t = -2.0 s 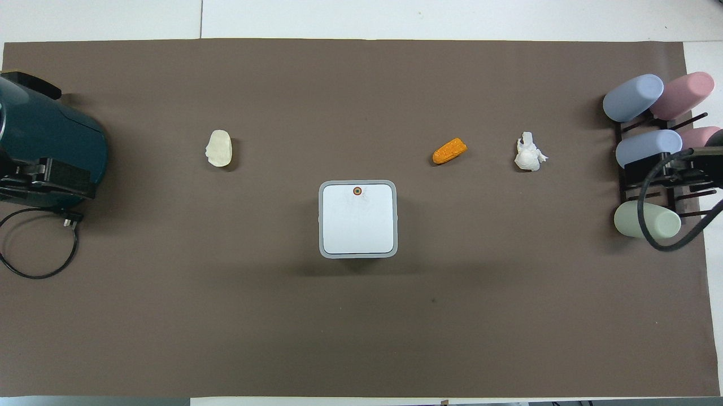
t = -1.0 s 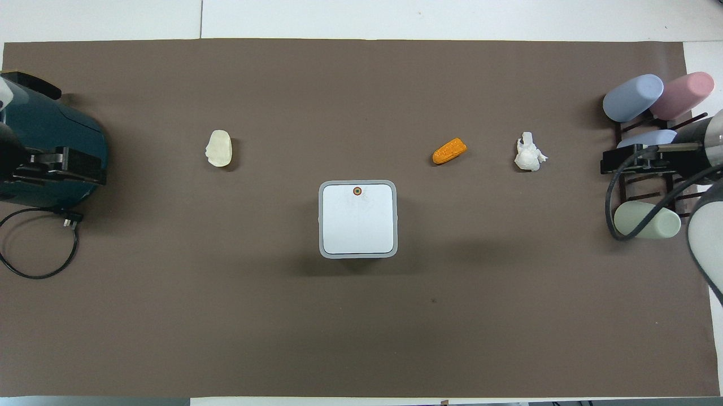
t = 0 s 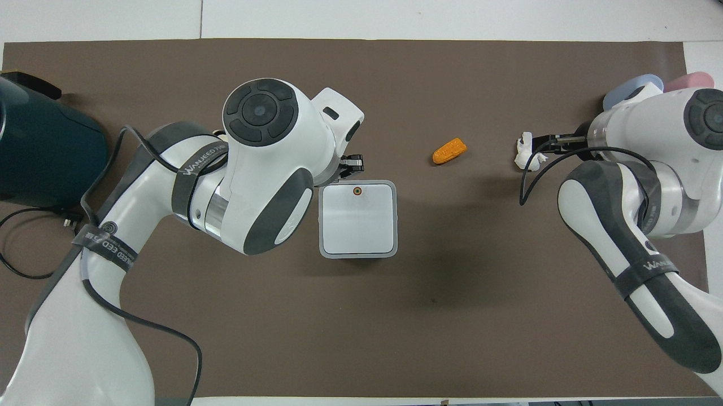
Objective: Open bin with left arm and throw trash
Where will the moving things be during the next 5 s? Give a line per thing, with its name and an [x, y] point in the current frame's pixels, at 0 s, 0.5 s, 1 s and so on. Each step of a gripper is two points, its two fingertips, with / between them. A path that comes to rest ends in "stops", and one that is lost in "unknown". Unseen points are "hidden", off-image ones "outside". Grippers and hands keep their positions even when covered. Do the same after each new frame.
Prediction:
white bin lid: [358, 219] [358, 219] [358, 219] [358, 219] [358, 219] [358, 219] [358, 224] [357, 236] [357, 247] stops
crumpled white tissue: [529, 153] [529, 153] [529, 153] [542, 153] [577, 161] [562, 167] [540, 170] [505, 172] [404, 181] [347, 200] [345, 218]
robot's left gripper: [334, 175]/[333, 175] [345, 180]/[344, 180] [350, 181]/[350, 181] [352, 185]/[352, 185] [355, 185]/[354, 186] [355, 186]/[355, 186] [353, 186]/[353, 186] [307, 179]/[307, 179] [234, 167]/[222, 167] [230, 162]/[191, 160] [235, 156]/[196, 151]
robot's right gripper: [580, 149]/[536, 149] [558, 149]/[519, 150] [547, 152]/[518, 153] [545, 152]/[541, 153] [578, 162]/[573, 162] [567, 168]/[563, 168] [542, 171]/[537, 171] [512, 171]/[508, 171] [398, 182]/[393, 181] [345, 198]/[341, 198] [338, 215]/[330, 214]

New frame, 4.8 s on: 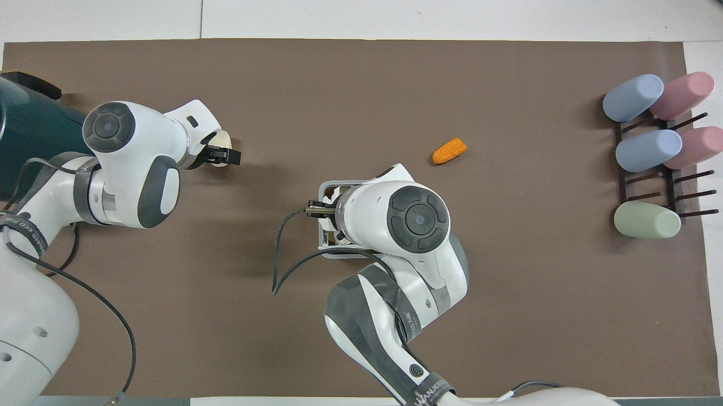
crumpled white tissue: [342, 217] [348, 220] [351, 220] [351, 220] [351, 220] [351, 220] [354, 223] [355, 227] stops
cream-colored food scrap: [219, 148] [219, 148] [219, 148] [217, 148] [220, 133] [312, 160] hidden hidden hidden hidden [360, 209]
robot's left gripper: [231, 157]/[193, 153] [236, 154]/[198, 149] [238, 146]/[201, 142] [228, 145]/[215, 143] [222, 130]/[216, 130] [318, 151]/[312, 152] [355, 193]/[350, 193] [363, 211]/[358, 211] [367, 219]/[361, 218] [378, 215]/[348, 214] [368, 196]/[321, 196]
robot's right gripper: [335, 212]/[331, 212] [362, 214]/[332, 210] [421, 187]/[375, 179] [506, 163]/[458, 158] [533, 159]/[485, 154] [519, 158]/[478, 140] [483, 152]/[452, 126] [469, 159]/[447, 138] [456, 146]/[445, 137] [468, 138]/[454, 127] [469, 146]/[452, 135]

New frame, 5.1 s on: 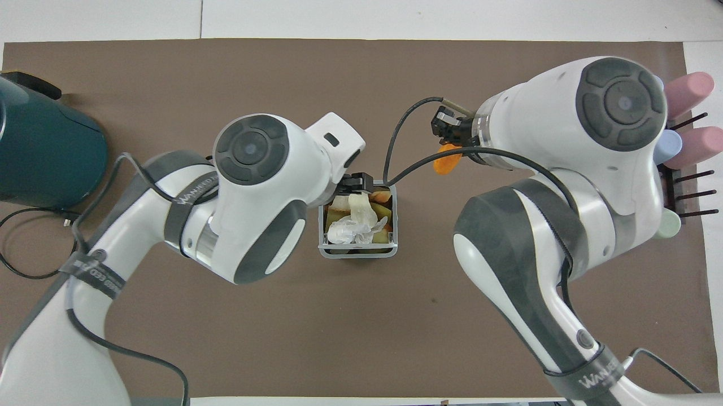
orange food scrap: [448, 159] [377, 187] [356, 199] [339, 205] stops
robot's left gripper: [358, 187]/[310, 189] [215, 137]/[163, 147] [124, 194]/[67, 192] [117, 202]/[57, 199] [120, 203]/[59, 200] [117, 199]/[56, 197] [112, 197]/[51, 195] stops
robot's right gripper: [462, 149]/[445, 139] [376, 179]/[359, 174] [362, 205]/[344, 200] [376, 201]/[334, 190] [425, 182]/[379, 167] [531, 165]/[479, 159] [581, 160]/[524, 155] [594, 156]/[535, 152] [629, 162]/[569, 161] [658, 167]/[597, 168] [665, 174]/[604, 173]

